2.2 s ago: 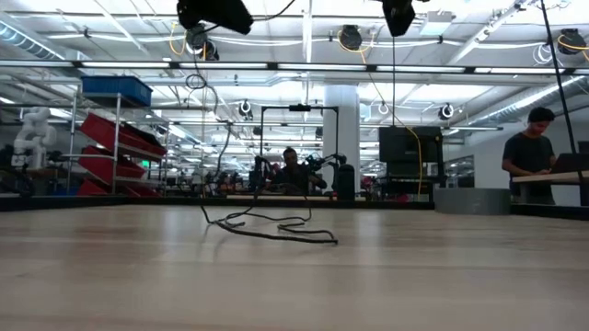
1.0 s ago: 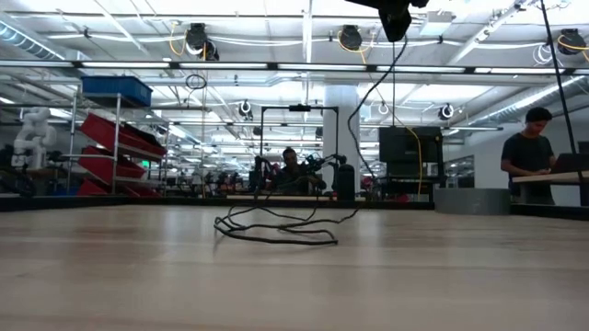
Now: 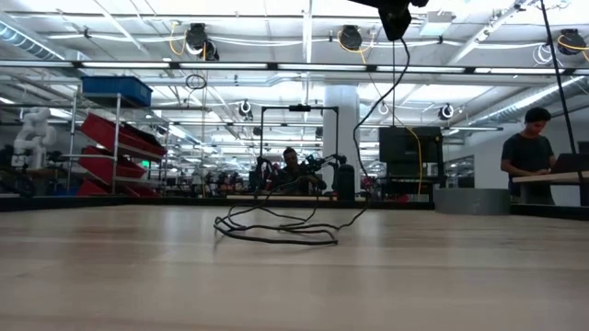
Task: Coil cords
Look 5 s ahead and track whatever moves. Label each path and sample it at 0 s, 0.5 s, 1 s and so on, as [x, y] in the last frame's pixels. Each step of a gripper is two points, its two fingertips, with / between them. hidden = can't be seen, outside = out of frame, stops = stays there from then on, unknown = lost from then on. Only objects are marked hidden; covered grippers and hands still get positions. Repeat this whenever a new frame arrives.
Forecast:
black cord: [310, 197] [310, 197] [304, 193] [301, 191] [302, 191] [304, 191] [304, 191] [304, 191] [300, 191] [295, 190] [292, 189]
robot's right gripper: outside outside [370, 2]/[368, 8] outside outside outside outside outside outside outside outside

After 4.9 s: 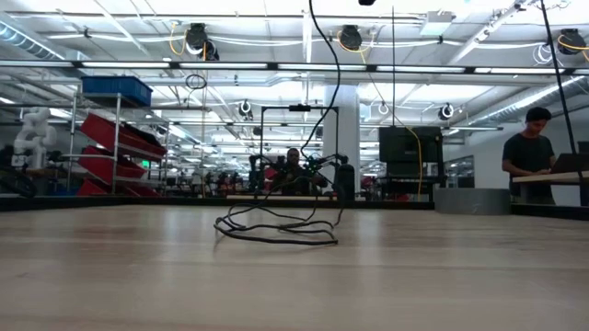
black cord: [291, 189] [295, 189] [300, 188] [305, 186] [308, 186] [309, 186] [310, 188] [309, 189] [299, 187] [287, 185] [274, 183]
robot's left gripper: outside outside outside outside outside [405, 16]/[416, 0] [405, 36]/[416, 24] [406, 48]/[416, 36] [409, 46]/[414, 40] [407, 57]/[408, 57] [333, 64]/[333, 64]

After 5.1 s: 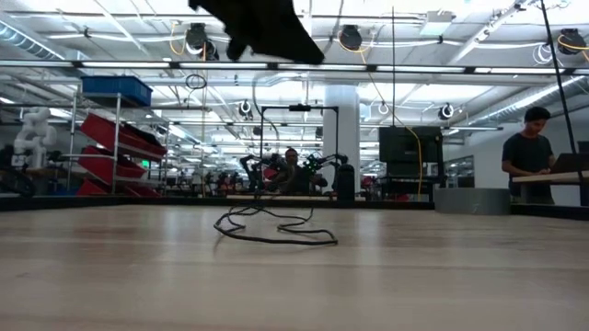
black cord: [271, 182] [252, 183] [243, 183] [243, 179] [245, 180] [252, 183] [263, 186] [271, 189] [272, 190] [274, 188] [276, 186]
black ring-shaped spool: hidden hidden hidden [332, 2] [322, 14] [313, 13] [309, 8] [309, 5] [310, 4] hidden hidden
robot's left gripper: [320, 55]/[320, 55] [281, 32]/[281, 32] [269, 41]/[269, 41] outside outside outside outside [357, 3]/[357, 3] [341, 16]/[344, 15] [330, 12]/[339, 5] [324, 16]/[333, 6]
robot's right gripper: outside outside outside outside [344, 16]/[344, 16] [331, 6]/[331, 6] [333, 6]/[333, 6] [330, 2]/[330, 2] outside outside outside

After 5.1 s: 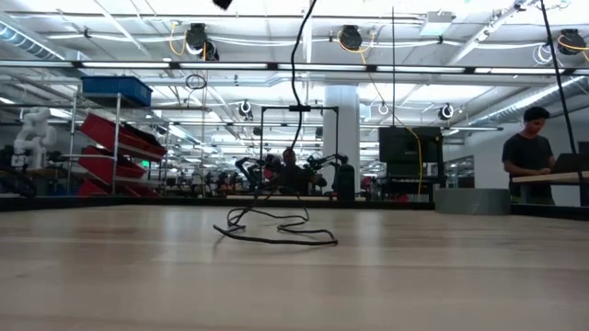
black cord: [276, 186] [277, 186] [278, 186] [280, 187] [279, 186] [283, 186] [294, 188] [293, 187] [283, 187] [280, 177] [276, 168]
robot's left gripper: outside [349, 8]/outside outside [341, 13]/[353, 10] [343, 12]/[352, 10] [335, 34]/[336, 34] [360, 59]/[360, 59] [358, 76]/[358, 76] [319, 67]/[319, 67] [290, 24]/[290, 24] [282, 5]/[282, 5]

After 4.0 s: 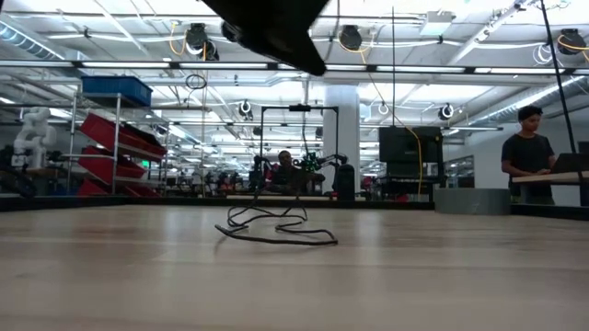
black cord: [283, 187] [280, 177] [276, 168] [273, 161] [283, 161] [307, 169] [305, 185] [312, 188] [318, 191] [317, 198] [313, 190]
robot's left gripper: [319, 67]/[319, 67] [290, 24]/[290, 24] [282, 5]/[282, 5] outside outside outside outside outside outside outside [351, 6]/outside

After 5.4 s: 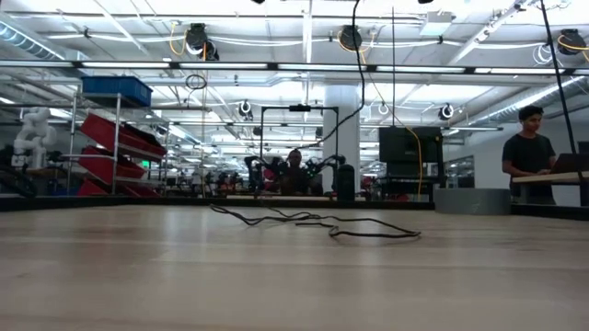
black cord: [315, 190] [319, 191] [327, 193] [319, 192] [303, 188] [296, 190] [301, 192] [306, 191] [302, 190] stops
black ring-shaped spool: hidden hidden hidden hidden hidden [334, 10] [307, 10] [302, 6] [300, 8] hidden hidden
robot's left gripper: outside [378, 2]/outside [373, 24]/[374, 24] [342, 45]/[342, 45] [305, 4]/[305, 4] outside outside outside outside outside outside
robot's right gripper: outside outside outside outside outside [349, 15]/[349, 15] [326, 23]/[326, 23] [324, 15]/[324, 15] [324, 19]/[324, 19] [323, 11]/[323, 11] outside

